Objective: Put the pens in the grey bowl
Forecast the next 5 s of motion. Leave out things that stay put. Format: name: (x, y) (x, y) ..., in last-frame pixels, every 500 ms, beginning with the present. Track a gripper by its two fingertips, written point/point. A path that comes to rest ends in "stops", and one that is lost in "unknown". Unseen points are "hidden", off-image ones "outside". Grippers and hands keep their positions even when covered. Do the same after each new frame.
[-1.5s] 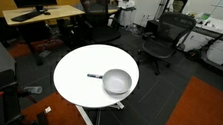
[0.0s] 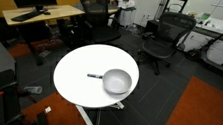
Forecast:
gripper: outside outside/(7, 20) (16, 40)/(28, 28) (40, 47)/(48, 36) (57, 53)/(63, 42) (72, 58)/(78, 48) (80, 64)/(85, 54) (86, 70)/(90, 61) (91, 74)/(95, 65) (96, 77)/(100, 68) (97, 80)/(102, 71)

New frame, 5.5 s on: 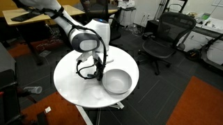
teal marker pen: (98, 76) (98, 76) (98, 70) (98, 63) (103, 61) (108, 63) (112, 72) (116, 81) (118, 85) stops
gripper: (99, 80)/(101, 76) (100, 79)/(101, 77) (99, 73)/(100, 71) (100, 66)/(101, 64) (106, 63)/(107, 61) (111, 65)/(112, 63) (115, 73)/(116, 71) (118, 77)/(120, 74) (118, 77)/(123, 69) (113, 72)/(120, 61) (103, 65)/(110, 52)

